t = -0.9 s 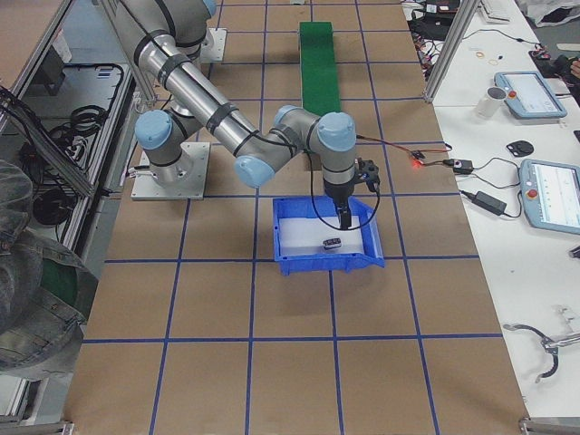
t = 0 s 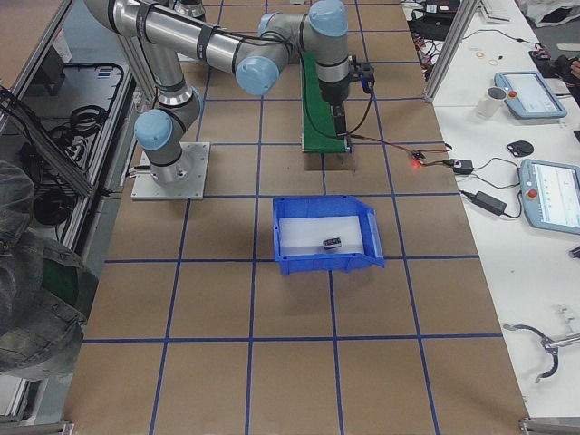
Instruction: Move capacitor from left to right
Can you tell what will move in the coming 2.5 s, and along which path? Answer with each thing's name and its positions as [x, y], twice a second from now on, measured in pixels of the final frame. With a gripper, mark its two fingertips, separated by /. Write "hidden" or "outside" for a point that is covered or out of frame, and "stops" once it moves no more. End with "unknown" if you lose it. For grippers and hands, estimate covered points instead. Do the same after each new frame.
robot's right gripper: [336, 119]/[341, 140] [331, 97]/[334, 117] [326, 78]/[329, 97] [324, 70]/[325, 88] stops

